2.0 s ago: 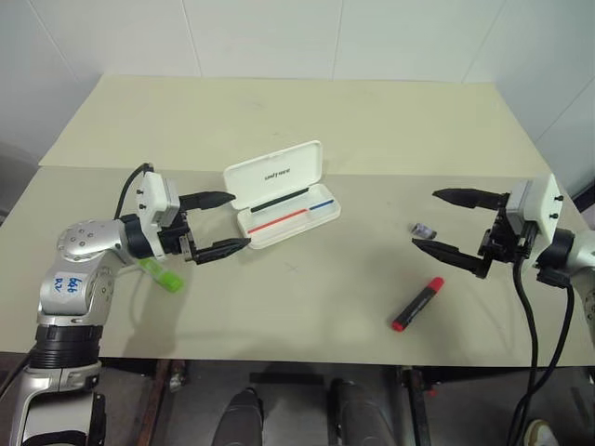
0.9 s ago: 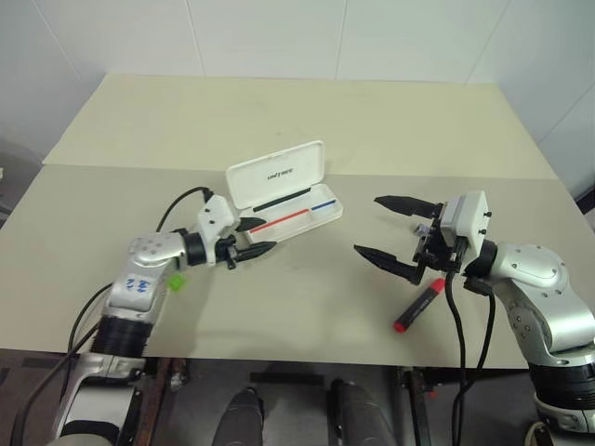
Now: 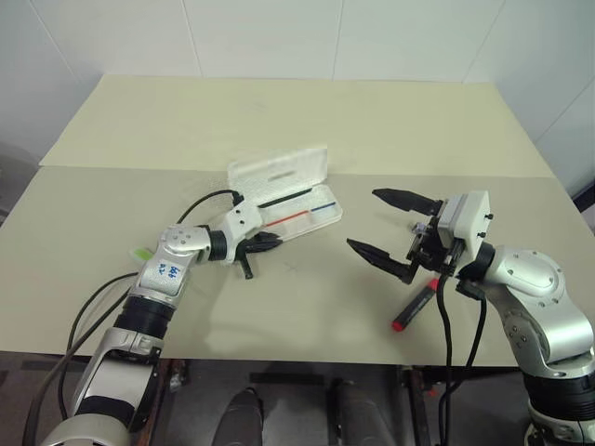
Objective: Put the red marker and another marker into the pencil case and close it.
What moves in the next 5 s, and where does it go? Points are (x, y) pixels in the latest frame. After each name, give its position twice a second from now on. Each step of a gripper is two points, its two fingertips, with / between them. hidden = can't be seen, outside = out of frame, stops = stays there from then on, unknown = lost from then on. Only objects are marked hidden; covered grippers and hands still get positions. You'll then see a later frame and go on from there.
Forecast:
white pencil case: (284, 196) (291, 200) (297, 237) (293, 248) stops
red-capped black marker: (417, 304) (417, 304) (417, 304) (417, 304) (417, 304) (419, 305) (430, 315) (449, 331) (455, 327) (452, 314) (449, 300)
left gripper: (280, 236)/(283, 242) (282, 242)/(284, 248) (272, 278)/(275, 284) (271, 288)/(271, 295) (266, 270)/(265, 290) (258, 256)/(259, 312) (270, 253)/(270, 306) (276, 256)/(275, 309) stops
right gripper: (372, 191)/(347, 239) (372, 203)/(351, 253) (390, 226)/(375, 274) (390, 224)/(374, 272) (384, 222)/(365, 269) (431, 260)/(386, 268) (447, 286)/(401, 286) (461, 283)/(415, 278) (469, 282)/(430, 277) (461, 278)/(433, 278) (453, 274)/(436, 279)

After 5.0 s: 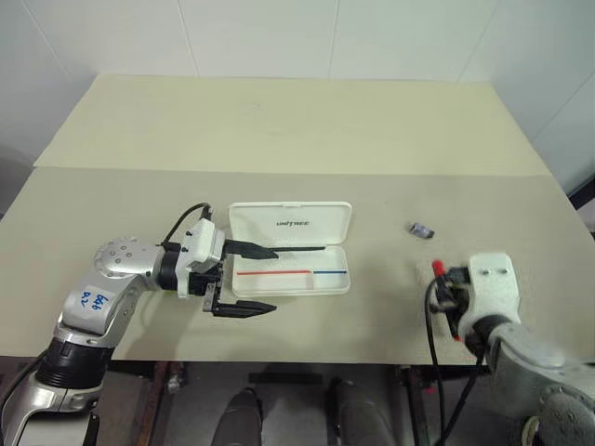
red-capped black marker: (449, 300) (387, 253) (330, 252) (290, 260) (290, 259) (290, 265) (294, 265) stops
left gripper: (279, 256)/(277, 308) (236, 248)/(243, 297) (211, 246)/(224, 295) (214, 240)/(228, 287) (220, 238)/(234, 286) (226, 239)/(238, 287) (191, 237)/(218, 270) (131, 235)/(181, 242) (104, 267)/(158, 263) (124, 274)/(175, 265) (139, 279)/(170, 270)
right gripper: (453, 274)/(436, 279) (375, 240)/(368, 251) (315, 243)/(314, 256) (278, 253)/(278, 265) (277, 251)/(278, 266) (274, 229)/(277, 267) (313, 211)/(311, 261) (359, 198)/(346, 246) (357, 190)/(344, 240) (352, 192)/(341, 245) (353, 191)/(343, 245)

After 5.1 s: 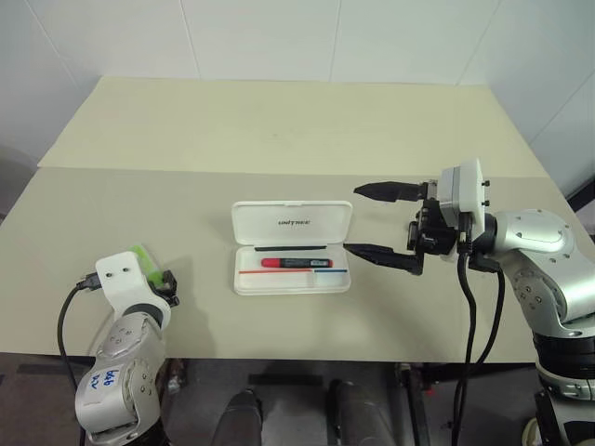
green highlighter: (150, 269) (154, 231) (182, 202) (270, 247) (286, 286) (281, 274) (281, 281) (281, 276) (280, 283) stops
left gripper: (141, 281)/(167, 271) (145, 243)/(166, 241) (167, 212)/(189, 219) (251, 247)/(262, 267) (271, 279)/(274, 301) (265, 266)/(268, 285) (268, 271)/(270, 291) (265, 267)/(268, 286) (267, 260)/(267, 291) (266, 256)/(268, 287) (268, 253)/(271, 284)
right gripper: (353, 190)/(343, 245) (357, 190)/(345, 243) (364, 189)/(350, 239) (380, 189)/(363, 238) (385, 213)/(368, 262) (384, 215)/(363, 264) (387, 214)/(364, 262) (386, 213)/(363, 261) (387, 211)/(363, 258) (383, 210)/(360, 258) (380, 210)/(357, 258)

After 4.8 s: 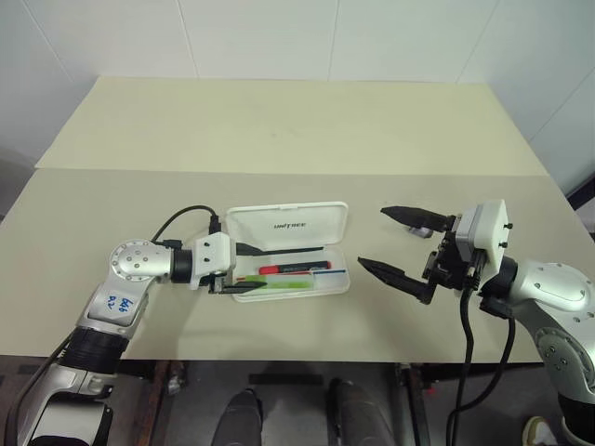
small purple-grey eraser: (420, 230) (420, 230) (419, 229) (418, 228) (415, 227) (408, 224) (348, 257) (327, 273) (324, 279) (328, 281) (331, 281)
left gripper: (265, 253)/(268, 283) (273, 253)/(275, 286) (273, 245)/(275, 284) (272, 221)/(276, 277) (273, 192)/(283, 247) (270, 187)/(282, 242) (248, 225)/(256, 276) (243, 235)/(249, 286) (244, 235)/(249, 286) (244, 235)/(250, 286) (239, 225)/(245, 267)
right gripper: (380, 210)/(358, 258) (379, 210)/(356, 258) (404, 212)/(382, 250) (426, 214)/(405, 240) (427, 217)/(410, 234) (414, 222)/(406, 231) (351, 253)/(348, 265) (330, 268)/(330, 280) (323, 259)/(324, 287) (340, 234)/(338, 279) (373, 220)/(364, 266)

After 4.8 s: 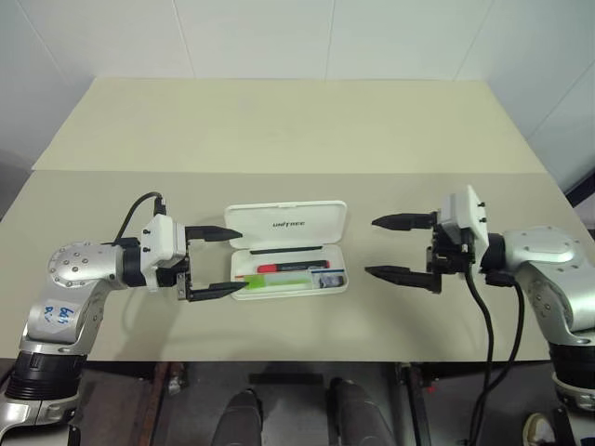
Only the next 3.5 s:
white pencil case: (289, 250) (289, 250) (289, 250) (289, 255) (291, 267) stops
left gripper: (243, 235)/(249, 283) (233, 211)/(238, 241) (223, 187)/(226, 199) (241, 196)/(244, 201) (253, 246)/(253, 251) (258, 280)/(258, 286) (253, 261)/(253, 267) (245, 229)/(246, 237)
right gripper: (372, 222)/(364, 269) (375, 216)/(364, 262) (378, 210)/(364, 256) (378, 210)/(363, 255) (377, 211)/(361, 256) (377, 209)/(360, 253) (378, 214)/(362, 257) (381, 221)/(364, 263)

